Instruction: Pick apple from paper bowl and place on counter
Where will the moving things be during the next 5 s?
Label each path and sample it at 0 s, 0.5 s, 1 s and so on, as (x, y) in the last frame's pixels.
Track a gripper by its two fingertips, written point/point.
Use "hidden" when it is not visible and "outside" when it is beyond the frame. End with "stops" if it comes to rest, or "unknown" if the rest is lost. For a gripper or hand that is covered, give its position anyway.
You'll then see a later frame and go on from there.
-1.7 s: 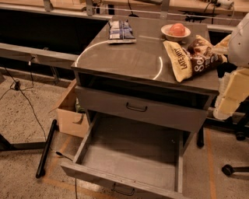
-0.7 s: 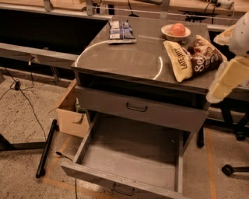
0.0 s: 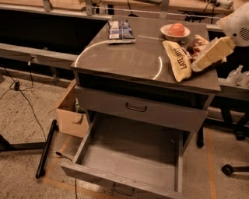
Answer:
robot gripper: (194, 68)/(217, 23) (185, 65)/(216, 28) (178, 57)/(212, 27) (172, 46)/(206, 22) (166, 34)/(201, 17) (168, 32)/(199, 18) (171, 31)/(198, 19) (170, 30)/(195, 21) (165, 30)/(189, 21) (164, 29)/(187, 22) (162, 29)/(185, 22)

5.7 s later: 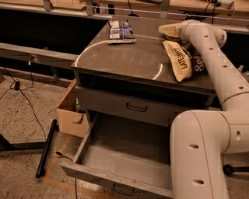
robot gripper: (160, 30)/(184, 23) (160, 30)/(182, 24) (164, 29)/(180, 25) (167, 28)/(180, 24) (168, 27)/(179, 24) (168, 27)/(179, 24) (168, 27)/(180, 24) (163, 29)/(180, 25) (159, 32)/(180, 25) (156, 33)/(181, 25) (159, 30)/(181, 25)

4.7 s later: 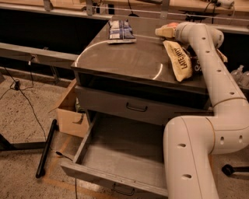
red apple: (174, 30) (174, 30) (173, 30) (173, 30) (173, 30) (173, 30) (174, 28) (173, 27) (170, 24) (166, 21) (161, 27)
white paper bowl: (175, 33) (175, 32) (175, 32) (174, 32) (174, 32) (175, 30) (177, 27) (177, 29) (177, 30) stops
robot gripper: (156, 32)/(181, 25) (160, 29)/(181, 24) (161, 29)/(180, 25) (161, 30)/(179, 26) (161, 31)/(178, 26) (162, 32)/(178, 27) (165, 33)/(179, 28) (164, 31)/(178, 26) (160, 29)/(174, 23) (157, 26)/(171, 20) (153, 33)/(166, 25)

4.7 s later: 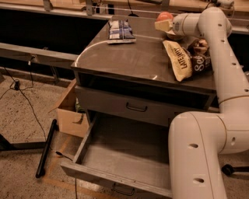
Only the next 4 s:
red apple: (165, 20) (159, 31) (156, 39) (155, 43) (156, 43) (155, 43) stops
robot gripper: (156, 26)/(170, 19) (151, 37)/(164, 28) (149, 45)/(161, 35) (148, 49)/(160, 39) (149, 49)/(161, 39) (147, 51)/(164, 37) (146, 49)/(165, 32) (149, 40)/(168, 25) (157, 24)/(180, 16)

